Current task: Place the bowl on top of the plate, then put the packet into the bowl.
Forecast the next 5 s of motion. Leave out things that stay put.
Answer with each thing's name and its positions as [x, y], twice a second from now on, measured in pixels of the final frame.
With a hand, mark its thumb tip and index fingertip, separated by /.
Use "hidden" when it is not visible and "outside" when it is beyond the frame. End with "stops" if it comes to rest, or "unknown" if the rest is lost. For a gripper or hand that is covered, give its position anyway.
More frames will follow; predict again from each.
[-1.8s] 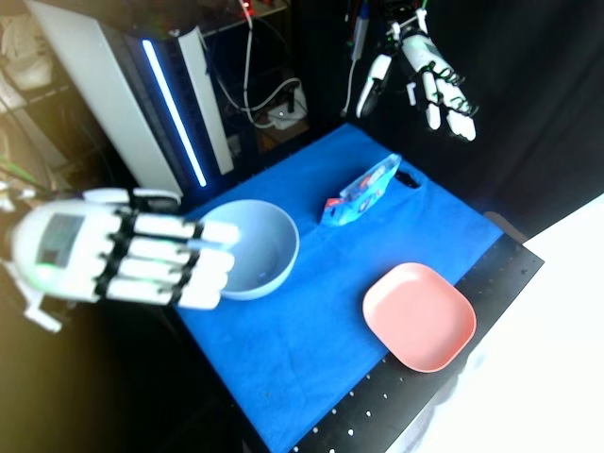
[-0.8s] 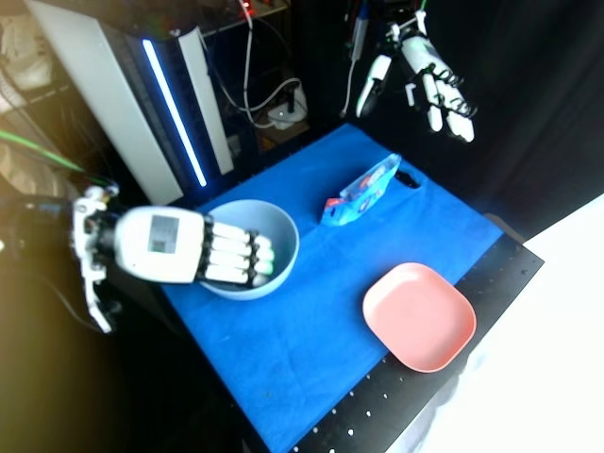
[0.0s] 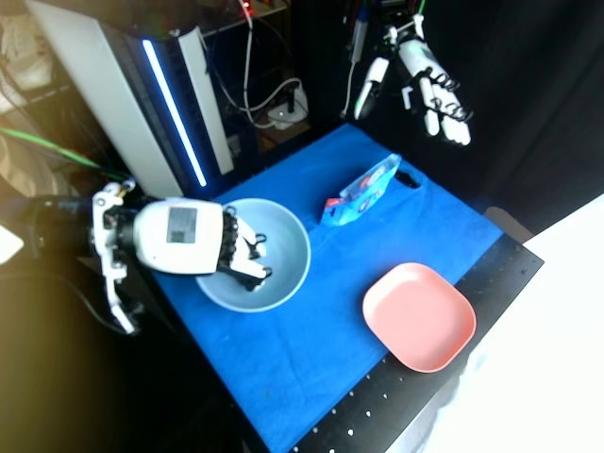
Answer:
light blue bowl: [253, 255] [243, 263] [246, 266] [277, 265] [330, 272] [381, 285] [426, 295] [444, 297] [462, 299] stops
pink square plate: [419, 317] [419, 317] [419, 317] [419, 317] [419, 317] [419, 317] [422, 317] [436, 316] [449, 315] stops
left robot hand: [225, 226]/[261, 250] [226, 225]/[254, 244] [233, 217]/[260, 235] [263, 208]/[290, 227] [316, 211]/[340, 231] [371, 226]/[392, 244] [417, 239]/[436, 256] [423, 241]/[453, 259] [429, 243]/[469, 263] [407, 236]/[455, 262] [358, 212]/[415, 235]
right robot hand: [357, 117]/[433, 133] [358, 118]/[432, 134] [359, 118]/[431, 134] [359, 118]/[431, 133] [359, 118]/[429, 135] [357, 119]/[425, 141] [355, 120]/[421, 146] [355, 119]/[422, 146] [355, 118]/[423, 146] [355, 120]/[422, 145] [353, 132]/[421, 162]

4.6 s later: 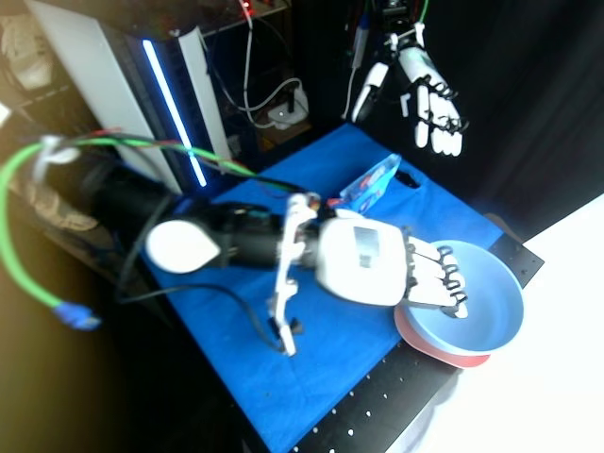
blue packet: [361, 192] [361, 192] [361, 192] [362, 191] [366, 183] [387, 163] [420, 204] [460, 239] [453, 249] [445, 287] [446, 311]
left robot hand: [403, 235]/[452, 261] [346, 206]/[406, 228] [290, 177]/[359, 195] [247, 158]/[315, 176] [241, 177]/[302, 197] [241, 188]/[300, 206] [241, 193]/[298, 214] [248, 193]/[306, 210] [248, 193]/[306, 216] stops
right robot hand: [355, 120]/[422, 145] [353, 136]/[420, 166] [351, 151]/[419, 186] [344, 168]/[396, 209] [368, 164]/[377, 195] [395, 142]/[408, 176] [427, 178]/[445, 220] [451, 219]/[468, 259] [443, 234]/[463, 266] [435, 241]/[503, 293] [424, 233]/[512, 291]

